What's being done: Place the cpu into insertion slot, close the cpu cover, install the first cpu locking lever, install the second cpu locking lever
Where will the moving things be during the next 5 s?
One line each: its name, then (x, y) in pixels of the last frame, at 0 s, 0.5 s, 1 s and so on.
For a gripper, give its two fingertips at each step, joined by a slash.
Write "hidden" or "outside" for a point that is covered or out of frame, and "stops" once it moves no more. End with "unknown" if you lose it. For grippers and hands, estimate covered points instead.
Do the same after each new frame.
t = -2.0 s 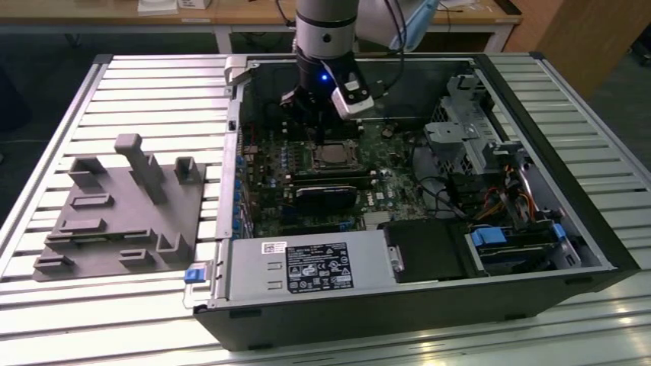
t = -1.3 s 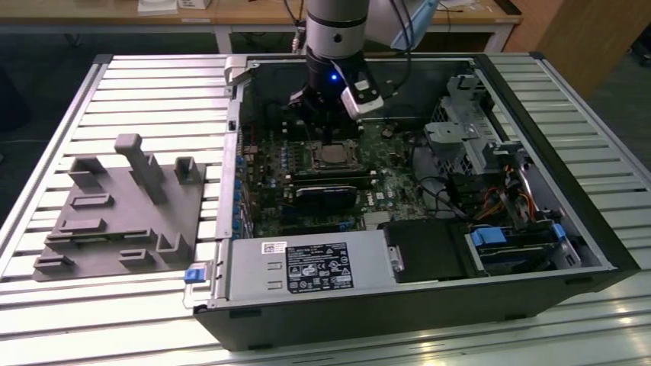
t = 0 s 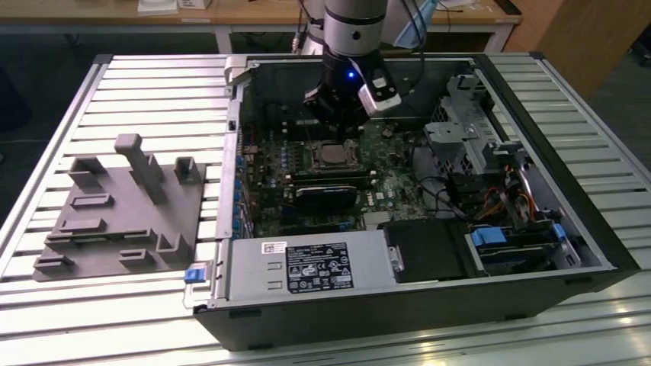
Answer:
gripper: (340, 145)/(339, 145) (340, 143)/(340, 143) (340, 143)/(339, 143) (340, 142)/(339, 142) (339, 142)/(339, 142) (339, 142)/(338, 142) (336, 142)/(336, 142) (333, 142)/(333, 142) (331, 142)/(331, 142) stops

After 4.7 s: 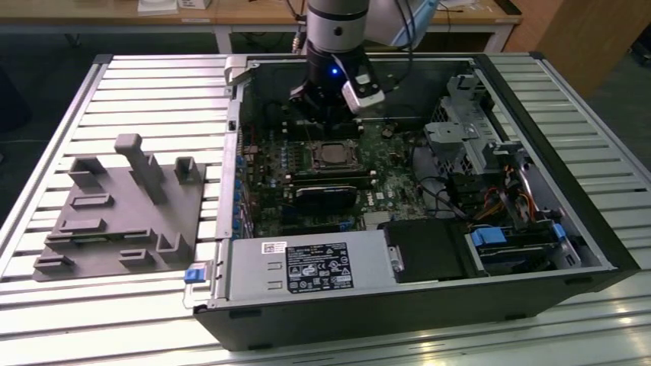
gripper: (328, 142)/(328, 142) (326, 143)/(325, 143) (323, 143)/(323, 143) (319, 143)/(319, 143) (315, 143)/(315, 143) (312, 143)/(311, 143) (308, 144)/(308, 144) (303, 144)/(303, 144) (299, 141)/(299, 141) (295, 135)/(295, 135) (294, 128)/(293, 128)

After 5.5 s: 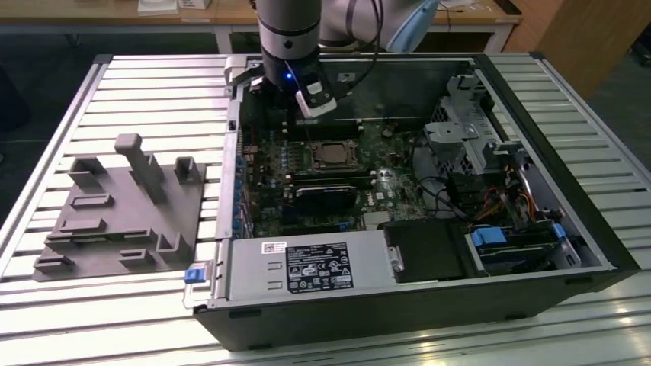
metal cpu locking lever: (307, 131) (307, 131) (308, 131) (313, 129) (319, 130) (326, 132) stops
gripper: (293, 124)/(293, 124) (294, 124)/(294, 124) (301, 125)/(300, 125) (309, 125)/(308, 125) (318, 125)/(317, 125) (323, 125)/(323, 125) (324, 125)/(324, 125) (325, 126)/(325, 126) (328, 128)/(328, 128) stops

